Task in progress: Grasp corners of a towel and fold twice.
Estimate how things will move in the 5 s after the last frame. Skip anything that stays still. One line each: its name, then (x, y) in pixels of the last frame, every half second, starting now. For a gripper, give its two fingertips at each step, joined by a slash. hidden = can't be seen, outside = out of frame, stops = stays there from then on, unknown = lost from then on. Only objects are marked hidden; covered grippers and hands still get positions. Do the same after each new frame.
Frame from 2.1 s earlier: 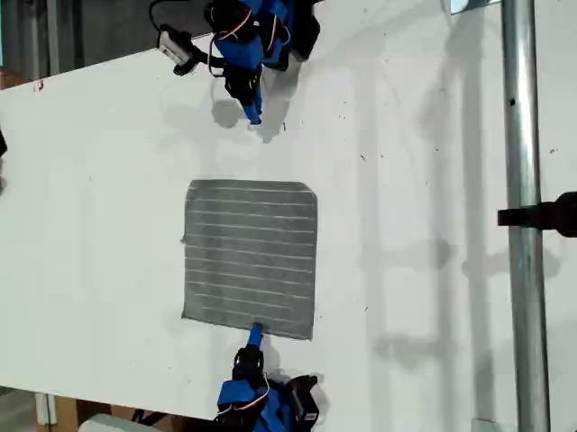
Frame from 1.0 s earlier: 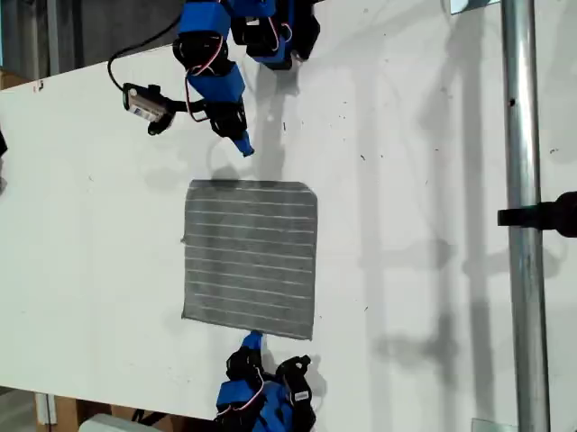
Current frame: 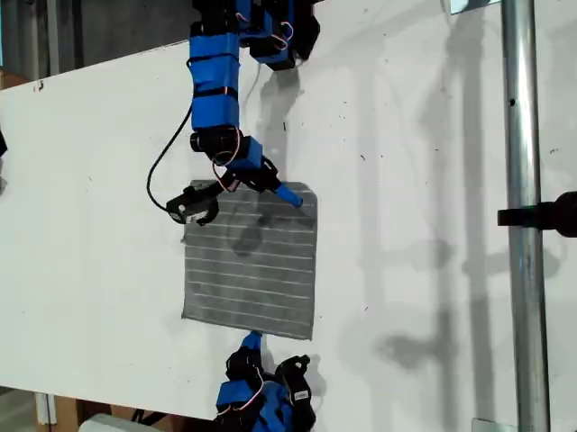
robot's left gripper: (257, 333)/(257, 332) (257, 333)/(257, 332) (257, 333)/(257, 332) (250, 335)/(250, 335) (241, 337)/(241, 337) (255, 338)/(260, 330) (273, 329)/(287, 312) (282, 334)/(295, 315) (289, 335)/(301, 315) (296, 331)/(304, 312) (293, 329)/(293, 329)
robot's right gripper: (272, 182)/(251, 160) (286, 187)/(265, 167) (290, 192)/(284, 186) (290, 197)/(290, 197) (290, 199)/(289, 199) (291, 201)/(290, 201) (292, 202)/(291, 201) stops

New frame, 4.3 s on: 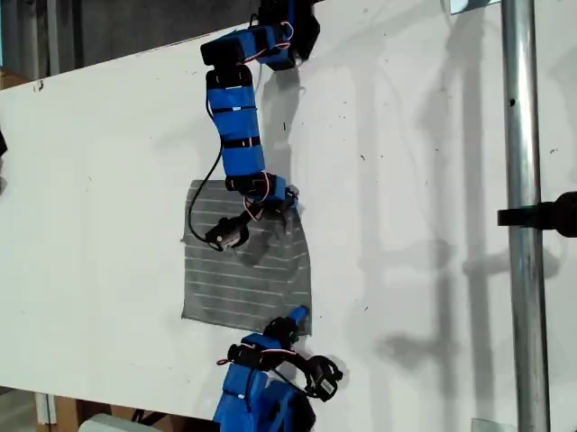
robot's left gripper: (295, 331)/(304, 311) (295, 329)/(296, 327) (291, 327)/(291, 327) (281, 331)/(281, 329) (281, 339)/(286, 321) (292, 348)/(305, 317) (299, 341)/(312, 315) (301, 334)/(301, 334) (295, 342)/(304, 320) (296, 345)/(306, 318) (296, 339)/(297, 338)

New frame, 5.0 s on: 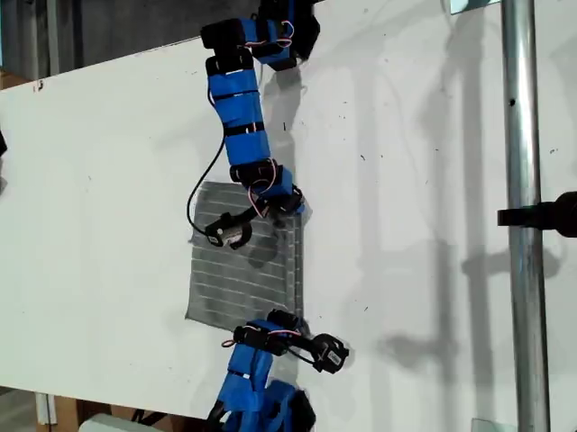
gray striped towel: (247, 258) (248, 257) (249, 256) (238, 253) (233, 252) (242, 249) (245, 246) (245, 246) (245, 246) (247, 254) (256, 185)
robot's left gripper: (296, 339)/(297, 338) (306, 325)/(306, 325) (261, 320)/(262, 320) (211, 301)/(211, 300) (225, 307)/(225, 306) (244, 326)/(247, 315) (236, 328)/(241, 304) (244, 324)/(248, 317) (255, 320)/(259, 314) stops
robot's right gripper: (300, 202)/(299, 202) (305, 197)/(305, 197) (269, 196)/(268, 195) (205, 193)/(205, 193) (229, 192)/(229, 191) (255, 181)/(245, 166) (232, 145)/(227, 128) (243, 115)/(245, 86) (243, 140)/(248, 106) (243, 195)/(244, 175) (247, 114)/(247, 113)

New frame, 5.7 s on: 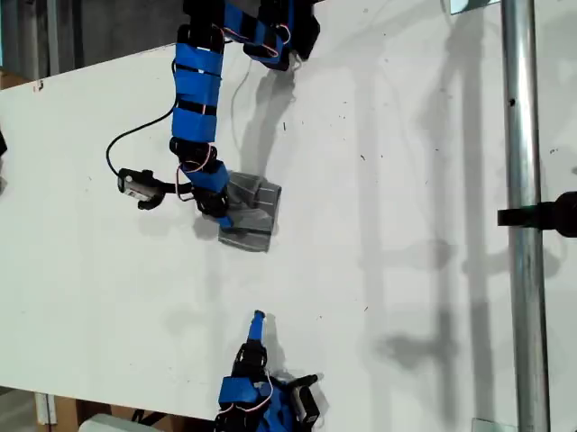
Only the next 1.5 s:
robot's left gripper: (256, 319)/(260, 314) (256, 319)/(260, 314) (256, 318)/(257, 312) (267, 330)/(265, 322)
robot's right gripper: (222, 225)/(222, 223) (174, 188)/(178, 178) (228, 109)/(228, 109) (260, 111)/(262, 106)

